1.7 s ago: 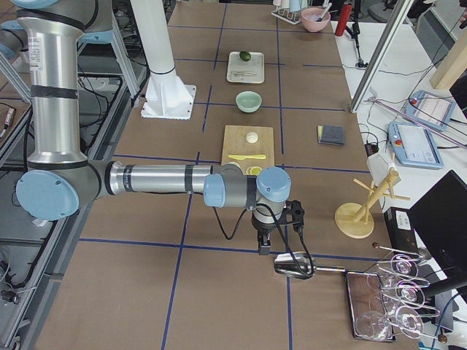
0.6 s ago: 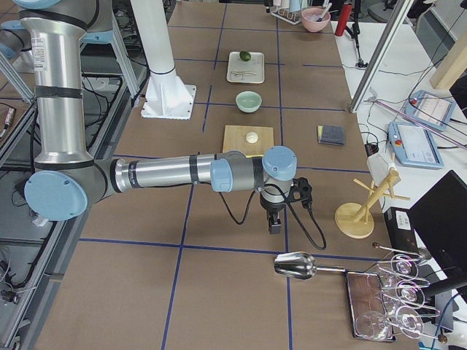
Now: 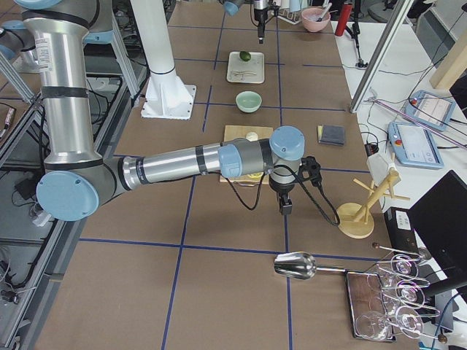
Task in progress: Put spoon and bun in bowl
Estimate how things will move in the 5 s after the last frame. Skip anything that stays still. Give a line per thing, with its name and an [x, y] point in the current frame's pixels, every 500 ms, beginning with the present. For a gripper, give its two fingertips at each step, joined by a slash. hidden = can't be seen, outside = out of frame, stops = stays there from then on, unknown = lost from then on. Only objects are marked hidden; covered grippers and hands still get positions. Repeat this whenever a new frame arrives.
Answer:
robot's left gripper: [261, 39]/[259, 45] [254, 59]/[254, 66] [251, 66]/[251, 73] [248, 69]/[248, 75] [248, 71]/[248, 75] [248, 71]/[248, 73] [251, 65]/[251, 66] [259, 74]/[260, 75] [261, 84]/[262, 85] [258, 92]/[260, 93] [256, 90]/[261, 92]
robot's right gripper: [276, 185]/[282, 209] [279, 163]/[282, 185] [278, 147]/[277, 168] [276, 141]/[275, 162] [276, 138]/[275, 159] [277, 135]/[276, 156] [277, 126]/[275, 145] [272, 117]/[270, 134] [263, 113]/[260, 129] [261, 116]/[258, 131] [258, 120]/[255, 134]

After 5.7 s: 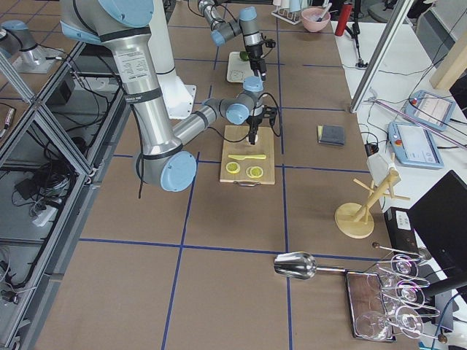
white round bun: [252, 137] [255, 125] [257, 114] [260, 102] [255, 101] [249, 101] stops
robot's left gripper: [256, 78]/[262, 81] [259, 76]/[265, 78] [262, 65]/[267, 68] [269, 42]/[271, 48] [273, 23]/[272, 31] [277, 10]/[274, 19] [278, 2]/[274, 12] outside/[272, 7] outside/[262, 5] outside/[258, 5] outside/[258, 5]
robot's right gripper: [256, 130]/[253, 144] [254, 134]/[253, 141] [255, 128]/[254, 130] [261, 101]/[261, 103] [257, 94]/[257, 95] [254, 89]/[253, 97] [255, 84]/[253, 98] [261, 86]/[259, 100] [279, 104]/[280, 119] [290, 135]/[294, 153] [283, 182]/[290, 205]

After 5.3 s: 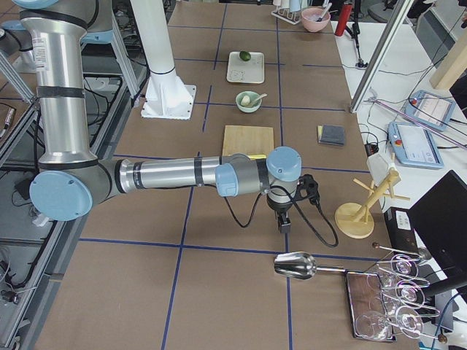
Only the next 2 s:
robot's left gripper: outside/[257, 5] [256, 1]/[253, 6] outside/[251, 3] outside outside
robot's right gripper: [274, 204]/[281, 228] [262, 224]/[267, 250] [262, 227]/[266, 253] [262, 221]/[264, 248] [262, 220]/[264, 247]

